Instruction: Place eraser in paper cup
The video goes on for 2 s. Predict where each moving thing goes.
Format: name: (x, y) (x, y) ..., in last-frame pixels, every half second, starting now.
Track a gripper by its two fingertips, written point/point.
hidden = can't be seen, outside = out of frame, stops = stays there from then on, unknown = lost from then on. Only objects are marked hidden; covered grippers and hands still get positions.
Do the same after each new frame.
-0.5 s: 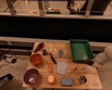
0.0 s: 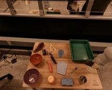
robot's right gripper: (93, 64)/(93, 63) (93, 65)/(94, 63) (93, 66)/(94, 62) (93, 69)/(94, 59) (93, 69)/(94, 59)

